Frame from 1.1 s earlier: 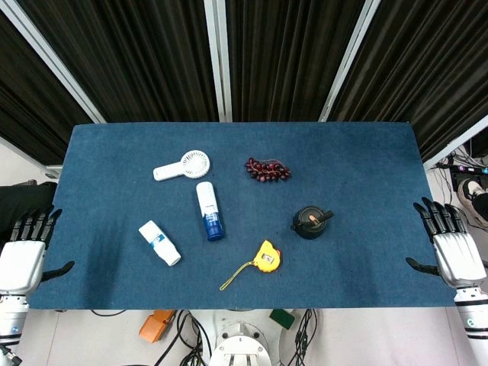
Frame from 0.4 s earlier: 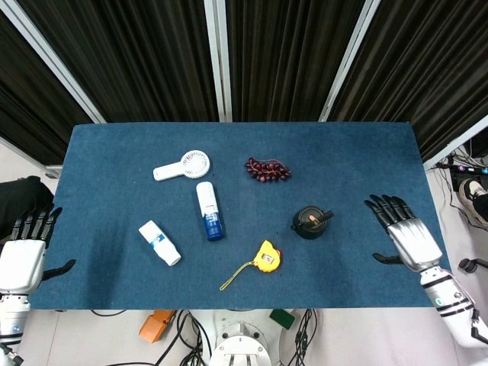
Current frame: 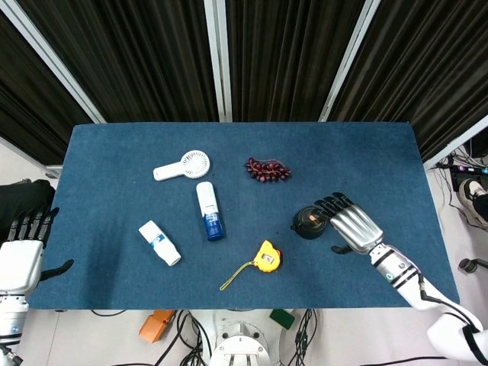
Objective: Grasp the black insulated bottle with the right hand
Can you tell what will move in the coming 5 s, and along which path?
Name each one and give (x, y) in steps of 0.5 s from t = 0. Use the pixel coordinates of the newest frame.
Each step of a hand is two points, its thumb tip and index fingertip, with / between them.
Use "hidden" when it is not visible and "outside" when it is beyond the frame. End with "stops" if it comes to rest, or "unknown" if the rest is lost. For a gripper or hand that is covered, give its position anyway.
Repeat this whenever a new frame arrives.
black insulated bottle: (310, 223) (310, 223) (310, 223) (311, 222) (312, 222) (314, 223) (321, 228) (324, 225) (326, 227) (323, 226) (320, 219)
right robot hand: (332, 249)/(312, 213) (326, 241)/(312, 217) (324, 239)/(310, 215) (326, 245)/(314, 223) (328, 249)/(319, 228) (327, 249)/(320, 228) (326, 242)/(322, 226) (328, 237)/(327, 222) (328, 238)/(328, 222) (325, 237)/(324, 221) (316, 234)/(314, 219)

